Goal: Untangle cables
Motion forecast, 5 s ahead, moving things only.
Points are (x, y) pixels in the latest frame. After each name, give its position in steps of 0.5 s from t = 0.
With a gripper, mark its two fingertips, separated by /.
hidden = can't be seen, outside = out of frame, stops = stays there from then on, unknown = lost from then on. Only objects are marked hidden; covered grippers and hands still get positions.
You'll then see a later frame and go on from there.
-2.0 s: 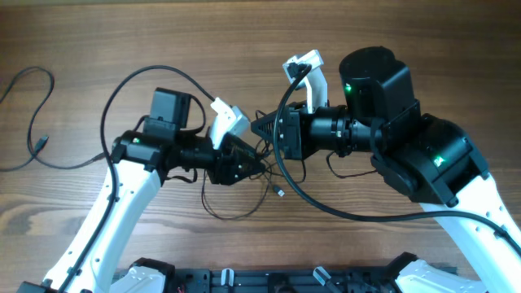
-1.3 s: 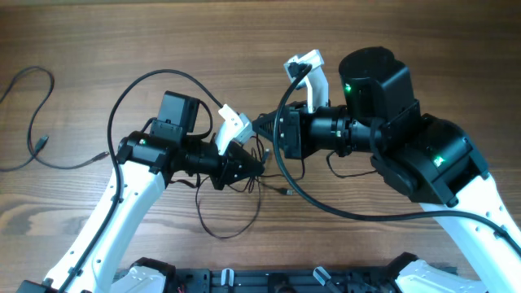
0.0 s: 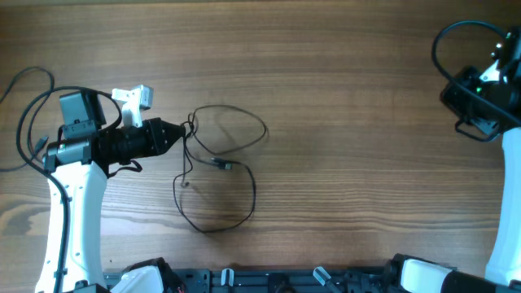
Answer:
long thin black cable: (214, 179) (216, 167) (215, 166) (213, 166) (310, 148) (359, 119) (342, 84) (345, 80) (346, 81) (309, 87) (264, 94)
thin black USB cable: (224, 137) (211, 122) (211, 124) (212, 126) (296, 109) (351, 100) (357, 98) (357, 96) (358, 96) (345, 102) (328, 110)
robot's left gripper: (182, 130)/(182, 130) (186, 112)/(186, 112) (185, 106)/(185, 106) (175, 104)/(175, 104) (147, 101)/(147, 101) (174, 107)/(174, 107) (224, 117)/(237, 126) (307, 111)/(313, 139) (340, 113)/(340, 117) (311, 111)/(311, 111) (222, 112)/(222, 112)
robot's right gripper: (446, 95)/(453, 101) (299, 102)/(318, 87) (214, 138)/(225, 115) (243, 112)/(243, 112) (389, 82)/(390, 82) (314, 68)/(314, 68) (329, 33)/(329, 33) (329, 32)/(329, 32) (327, 36)/(327, 36) (342, 35)/(350, 41) (334, 59)/(359, 74)

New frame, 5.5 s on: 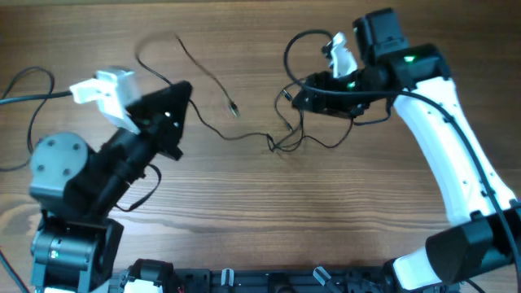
long thin black cable: (218, 102) (167, 99) (151, 88) (151, 94) (151, 100) (148, 104) (133, 103) (111, 111) (94, 110) (85, 104) (73, 116)
thin black USB cable: (311, 118) (281, 130) (260, 138) (260, 140) (259, 141) (267, 141) (308, 133) (337, 128) (334, 129) (332, 129) (313, 114)
robot's left gripper: (184, 81)/(184, 81) (156, 49)/(156, 49) (130, 35)/(130, 35) (134, 37)/(134, 37) (134, 37)/(134, 37) (120, 31)/(120, 31) (79, 23)/(79, 23) (91, 40)/(91, 40) (42, 5)/(42, 5) (9, 37)/(12, 5) (63, 48)/(76, 14)
robot's right gripper: (293, 107)/(314, 111) (271, 121)/(291, 118) (250, 130)/(270, 121) (246, 165)/(251, 144) (235, 160)/(237, 141) (246, 150)/(246, 150) (359, 125)/(359, 125) (373, 139)/(373, 140) (364, 139)/(364, 139) (359, 141)/(359, 141) (303, 100)/(304, 100)

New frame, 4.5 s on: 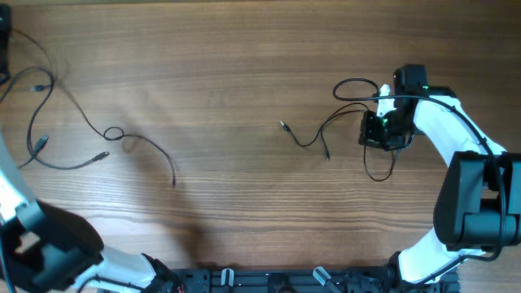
long thin black cable: (85, 104) (73, 116) (70, 114) (67, 111) stops
thin black USB cable: (332, 129) (313, 114) (306, 107) (299, 99) (291, 92) (193, 74) (72, 69) (109, 86) (139, 72) stops
robot's left gripper: (9, 37)/(12, 5) (63, 48)/(76, 14) (174, 68)/(204, 61) (277, 81)/(300, 105) (305, 88)/(305, 88) (164, 17)/(164, 17) (15, 11)/(15, 11) (68, 17)/outside (77, 65)/(113, 39) (86, 93)/(121, 63) (86, 93)/(121, 63)
robot's right gripper: (359, 141)/(359, 141) (303, 100)/(304, 100) (310, 52)/(310, 52) (308, 26)/(308, 26) (303, 32)/(303, 33) (317, 50)/(336, 79) (322, 68)/(345, 95) (320, 80)/(349, 105) (309, 119)/(348, 118) (344, 161)/(390, 146) (358, 144)/(409, 135)

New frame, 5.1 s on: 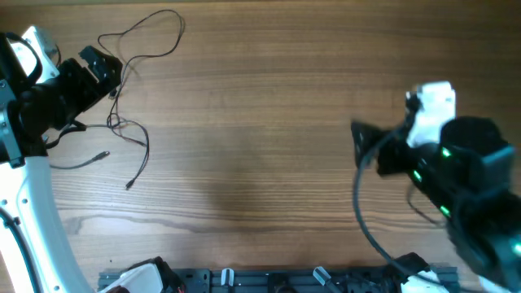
robot's left gripper: (86, 93)/(121, 63) (85, 93)/(120, 64) (85, 93)/(120, 64) (85, 93)/(120, 64) (86, 93)/(121, 64) (85, 136)/(138, 123) (125, 141)/(169, 143) (131, 150)/(173, 147) (140, 157)/(180, 153) stops
robot's right gripper: (353, 122)/(404, 115) (370, 130)/(414, 123) (367, 150)/(408, 145) (364, 152)/(404, 148) stops

